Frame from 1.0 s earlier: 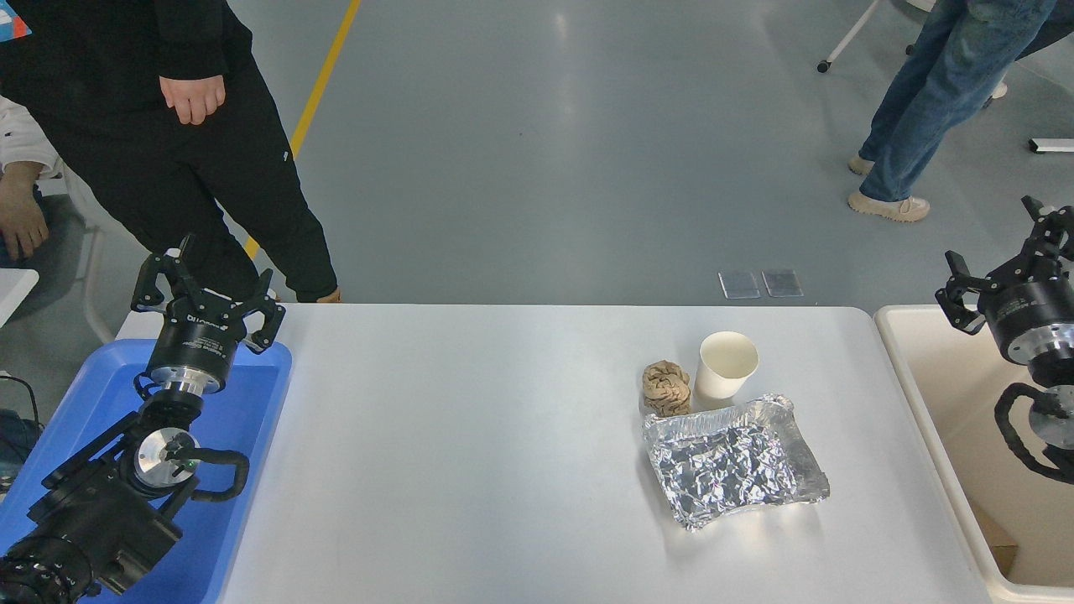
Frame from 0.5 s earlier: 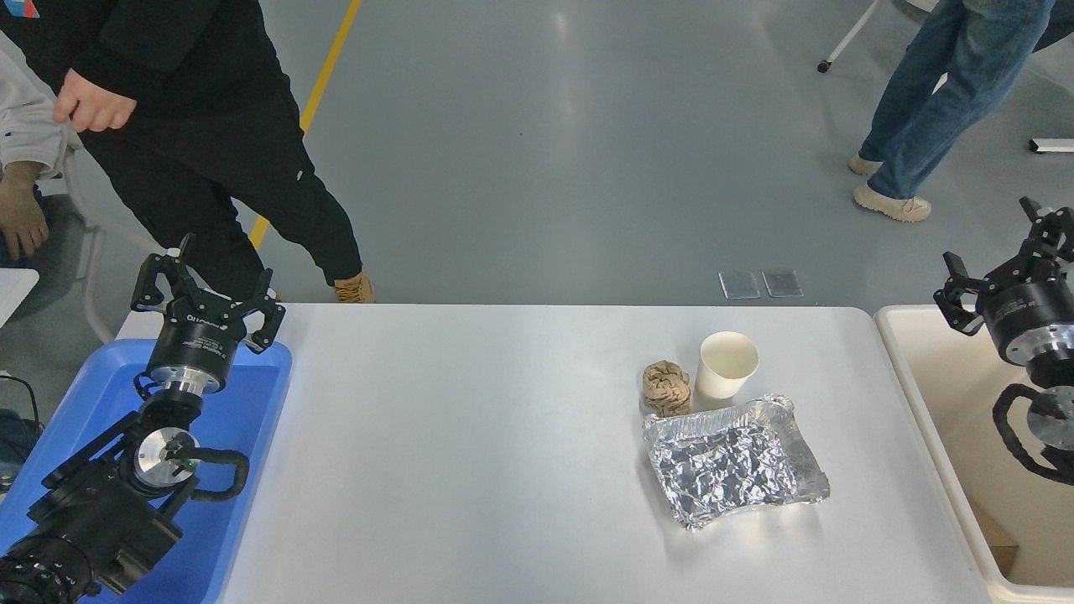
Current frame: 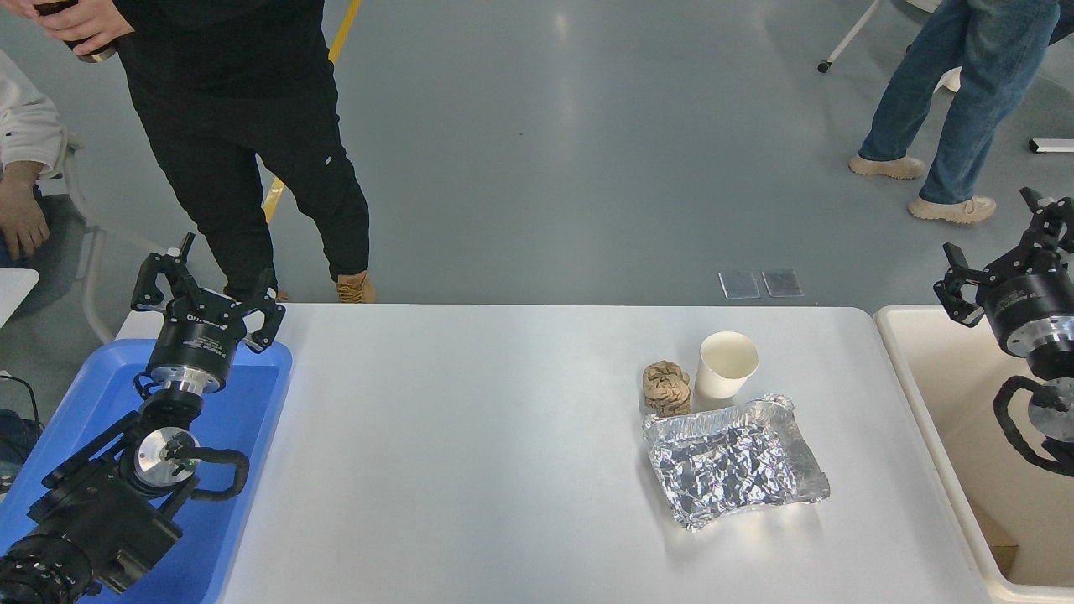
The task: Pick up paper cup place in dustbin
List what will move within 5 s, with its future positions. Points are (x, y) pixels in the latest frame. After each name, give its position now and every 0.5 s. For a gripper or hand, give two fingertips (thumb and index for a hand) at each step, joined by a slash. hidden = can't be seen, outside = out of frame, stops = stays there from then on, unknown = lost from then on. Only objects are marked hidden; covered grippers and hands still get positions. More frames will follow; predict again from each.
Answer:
human hand on the left: (45, 237)/(30, 255) (45, 237)/(30, 255) (45, 237)/(30, 255) (45, 237)/(30, 255) (44, 235)/(29, 255) (45, 237)/(30, 255) (45, 237)/(30, 255) (45, 237)/(30, 255) (45, 237)/(30, 255) (45, 235)/(30, 253) (28, 178)/(17, 186)
human hand on the right: (40, 22)/(52, 37) (68, 12)/(94, 31) (92, 5)/(89, 17) (282, 13)/(299, 15) outside outside outside outside outside outside outside
robot's right gripper: (1021, 197)/(949, 247) (1022, 196)/(950, 247) (989, 148)/(923, 205) (879, 172)/(879, 241) (849, 163)/(906, 208) (742, 184)/(814, 215) (717, 231)/(799, 256) (722, 287)/(798, 306) (717, 325)/(784, 341) (731, 349)/(784, 362) (758, 376)/(758, 377)

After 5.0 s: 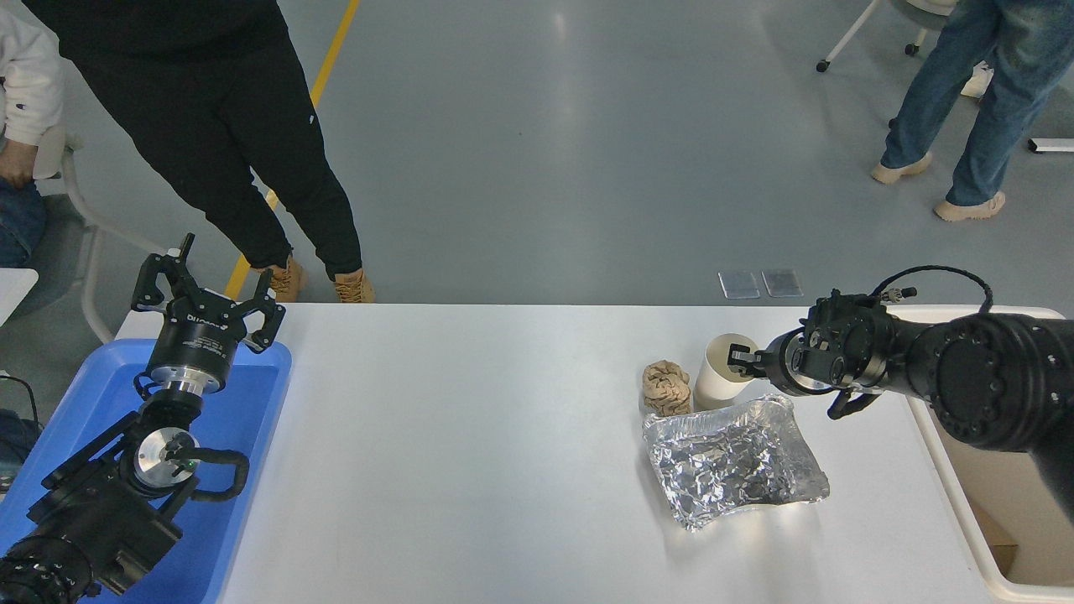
white paper cup: (727, 367) (733, 344) (771, 254) (812, 160) (878, 107) (1034, 127) hidden hidden hidden hidden hidden
robot's right gripper: (757, 376)/(759, 376) (754, 350)/(754, 350) (798, 250)/(798, 250) (848, 150)/(848, 150) (904, 111)/(904, 111) (1068, 126)/(1068, 126) outside outside outside (1031, 324)/(1066, 386) (819, 156)/(869, 201)

